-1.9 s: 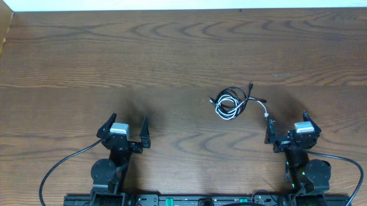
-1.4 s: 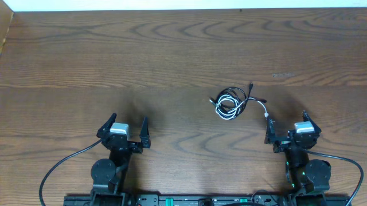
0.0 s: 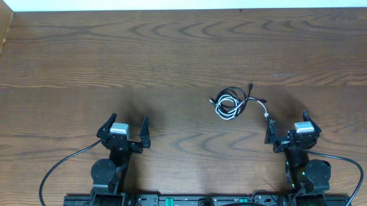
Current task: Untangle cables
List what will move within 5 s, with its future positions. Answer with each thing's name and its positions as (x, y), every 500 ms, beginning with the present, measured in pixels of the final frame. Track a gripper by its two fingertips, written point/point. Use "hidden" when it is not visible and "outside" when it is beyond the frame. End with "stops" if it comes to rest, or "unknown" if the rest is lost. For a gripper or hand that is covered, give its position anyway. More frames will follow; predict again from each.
black cable: (234, 100) (234, 100) (234, 100) (234, 100) (234, 100) (228, 102) (213, 108) (200, 114) (199, 116) (198, 118) (198, 119)
white cable: (231, 106) (231, 106) (231, 106) (231, 106) (231, 106) (226, 109) (214, 115) (203, 121) (201, 122) (199, 124) (199, 125)
robot's left gripper: (117, 114)/(146, 119) (117, 115)/(146, 118) (117, 117)/(146, 119) (123, 110)/(151, 111) (130, 117)/(157, 118) (140, 108)/(164, 110) (141, 109)/(165, 110) (146, 111)/(164, 112) (166, 113)/(182, 115) (176, 119)/(191, 124) (180, 119)/(181, 120)
robot's right gripper: (269, 117)/(301, 113) (269, 117)/(301, 113) (266, 119)/(295, 118) (260, 116)/(288, 114) (249, 106)/(275, 106) (239, 106)/(251, 107) (232, 111)/(233, 111) (211, 121)/(211, 121) (203, 120)/(203, 120) (203, 120)/(203, 120) (211, 129)/(211, 129)

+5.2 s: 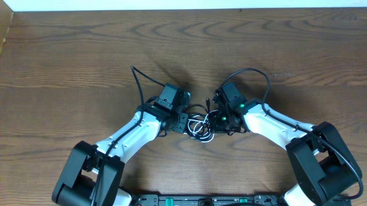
black cable: (201, 120) (209, 122) (211, 116) (210, 116) (211, 116) (212, 116) (198, 107) (194, 104) (202, 109) (200, 112) (199, 110)
white cable: (201, 126) (209, 125) (213, 116) (212, 116) (213, 116) (213, 117) (198, 111) (193, 109) (201, 113) (198, 114) (198, 111)
robot's left gripper: (180, 120)/(181, 121) (161, 107)/(162, 107) (166, 111)/(183, 115) (174, 111)/(196, 118) (187, 109)/(207, 118) (199, 111)/(207, 115) (184, 111)/(185, 111) (188, 104)/(189, 105) (204, 99)/(204, 100) (203, 104)/(203, 104) (196, 99)/(197, 99)
robot's right gripper: (213, 128)/(213, 128) (228, 120)/(228, 120) (220, 117)/(220, 117) (219, 117)/(219, 117) (219, 117)/(219, 117) (219, 117)/(219, 117) (239, 124)/(239, 124) (215, 110)/(228, 110) (206, 114)/(218, 112) (245, 125)/(245, 125) (194, 122)/(202, 117)

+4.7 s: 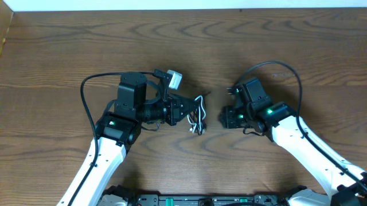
black cable: (198, 114) (199, 108) (202, 110) (191, 115) (185, 119) (193, 119) (203, 120) (213, 123) (224, 127) (225, 128) (208, 126)
white cable: (197, 115) (198, 108) (201, 117) (191, 123) (186, 127) (194, 127) (203, 127) (212, 132) (220, 137) (224, 141) (244, 135)
robot's left gripper: (198, 104)/(199, 104) (200, 92)/(200, 93) (190, 106)/(190, 106) (160, 113)/(175, 113) (163, 125)/(176, 125) (174, 121)/(185, 121) (191, 117)/(192, 117) (213, 117)/(213, 117) (216, 118)/(216, 119) (210, 125)/(211, 125) (166, 124)/(167, 124)
robot's right gripper: (222, 117)/(233, 117) (195, 120)/(198, 118) (237, 126)/(237, 126) (237, 117)/(241, 118) (232, 119)/(236, 120) (233, 120)/(236, 120) (232, 120)/(236, 121) (221, 121)/(229, 122) (217, 131)/(224, 131) (222, 139)/(222, 139) (269, 123)/(269, 123)

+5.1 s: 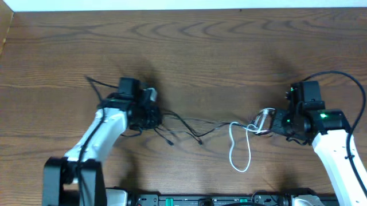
black cable: (204, 126) (202, 115) (208, 112) (209, 107) (197, 101) (190, 98) (188, 99) (187, 101) (186, 103) stops
white cable: (249, 133) (256, 125) (249, 124) (240, 125) (217, 125) (204, 121) (201, 120) (201, 122) (201, 124) stops
robot's left gripper: (159, 120)/(160, 120) (138, 105)/(147, 103) (176, 108)/(188, 111) (186, 114)/(201, 120) (189, 116)/(203, 121) (195, 117)/(210, 124) (200, 109)/(208, 110) (193, 115)/(197, 115) (182, 110)/(198, 112) (187, 102)/(204, 115) (184, 102)/(207, 107)
robot's right gripper: (278, 125)/(278, 125) (268, 113)/(268, 113) (257, 113)/(261, 113) (250, 121)/(254, 121) (220, 119)/(220, 119) (211, 108)/(211, 108) (207, 102)/(207, 102) (213, 107)/(213, 108) (232, 119)/(236, 120) (236, 121)/(241, 123) (240, 126)/(243, 127)

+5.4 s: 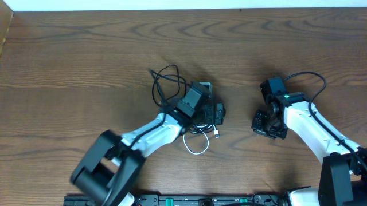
black cable: (183, 101) (186, 101) (189, 101) (189, 101) (189, 101) (188, 101) (190, 99) (191, 99) (191, 100) (192, 100) (186, 92)
white cable: (201, 125) (205, 125) (208, 125) (208, 126) (205, 127) (203, 128) (206, 123) (206, 124) (205, 125) (203, 125) (198, 116)
robot's left gripper: (203, 110)/(225, 112) (216, 113)/(230, 115) (222, 120)/(223, 120) (205, 121)/(212, 123) (187, 113)/(194, 113) (183, 115)/(190, 114) (190, 118)/(204, 117) (195, 115)/(209, 114) (195, 108)/(204, 98) (205, 110)/(214, 98) (205, 105)/(205, 105)
robot's right gripper: (260, 132)/(263, 133) (261, 132)/(264, 133) (267, 134)/(270, 135) (236, 112)/(246, 113) (214, 112)/(227, 109) (217, 117)/(217, 117) (216, 106)/(216, 106) (212, 111)/(212, 111) (212, 111)/(212, 111) (208, 111)/(208, 111) (210, 118)/(215, 118)

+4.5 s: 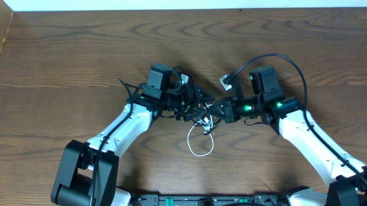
black cable: (192, 100) (186, 92) (181, 84) (186, 88) (196, 100) (209, 101) (209, 91) (195, 95) (202, 99) (205, 106) (205, 108)
white cable: (203, 125) (198, 116) (193, 107) (194, 117) (200, 122) (216, 110) (202, 117) (178, 120) (201, 132) (204, 135) (203, 135)
robot's left gripper: (205, 110)/(214, 98) (205, 105)/(205, 105) (203, 97)/(203, 98) (206, 109)/(207, 109) (217, 109)/(217, 109) (181, 97)/(182, 97) (148, 87)/(149, 86) (145, 86)/(145, 86) (219, 106)/(222, 111) (180, 106)/(197, 111) (173, 108)/(190, 111)
robot's right gripper: (208, 111)/(208, 111) (210, 118)/(215, 118) (219, 112)/(230, 115) (200, 109)/(210, 114) (208, 123)/(208, 123) (249, 128)/(253, 130) (282, 127)/(286, 129) (266, 112)/(274, 116) (237, 112)/(251, 113) (243, 113)/(258, 116) (243, 114)/(259, 116)

